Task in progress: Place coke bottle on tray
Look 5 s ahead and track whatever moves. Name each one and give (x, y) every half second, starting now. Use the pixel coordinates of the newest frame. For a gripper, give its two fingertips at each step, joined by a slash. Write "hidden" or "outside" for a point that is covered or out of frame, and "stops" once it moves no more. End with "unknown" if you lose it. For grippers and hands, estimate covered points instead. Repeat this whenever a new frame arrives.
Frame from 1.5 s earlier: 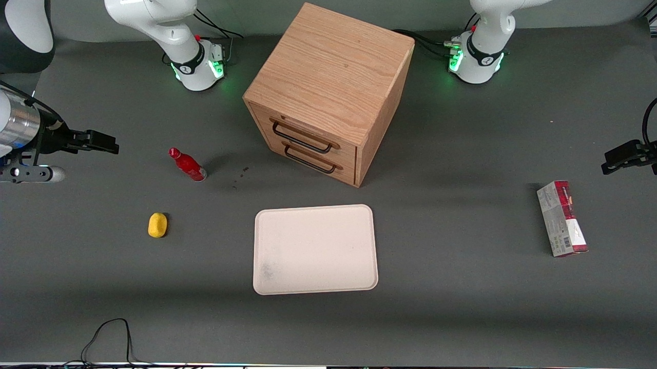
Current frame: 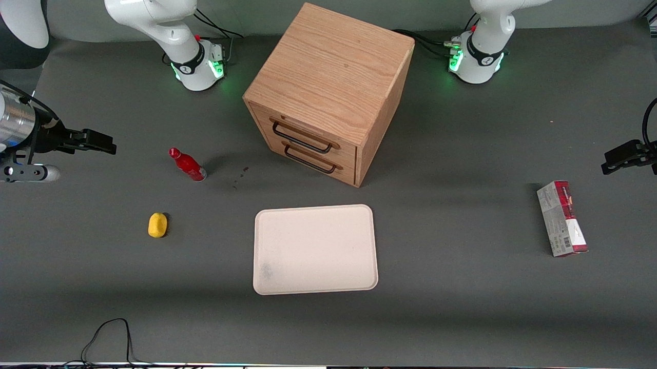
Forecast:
gripper: (76, 150)/(114, 150) (77, 150)/(115, 151) (91, 146)/(129, 147) (93, 132)/(132, 133) (89, 101)/(127, 100) (102, 104)/(138, 104) (139, 139)/(169, 139) (156, 150)/(184, 151) (164, 153)/(191, 153) (165, 155)/(192, 154) (172, 155)/(187, 155)

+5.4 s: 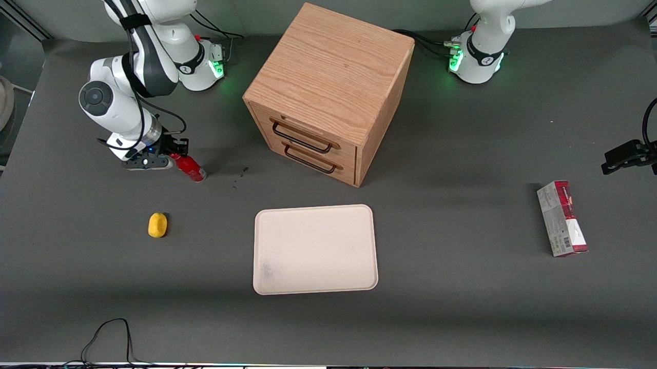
red coke bottle: (188, 165) (177, 167) (149, 161) (129, 159) (141, 178) (195, 223) (228, 249) (249, 263) (259, 265) (264, 265) (264, 266)
gripper: (175, 156)/(185, 155) (165, 155)/(175, 155) (128, 146)/(139, 146) (104, 143)/(118, 144) (116, 159)/(129, 161) (177, 205)/(188, 209) (220, 242)/(230, 247) (236, 246)/(246, 251) (248, 248)/(259, 251) stops

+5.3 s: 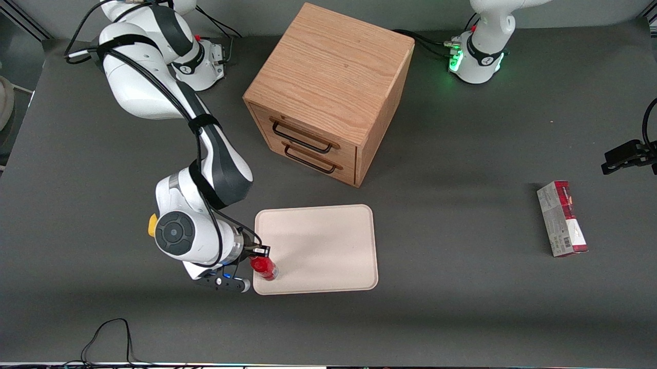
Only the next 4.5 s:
gripper: (252, 250)/(263, 252) (252, 250)/(263, 252) (253, 250)/(264, 252) (245, 249)/(270, 253) (241, 249)/(271, 254) (208, 232)/(240, 239) (134, 186)/(169, 190) (102, 142)/(138, 141) (91, 140)/(127, 140) (88, 144)/(124, 144)

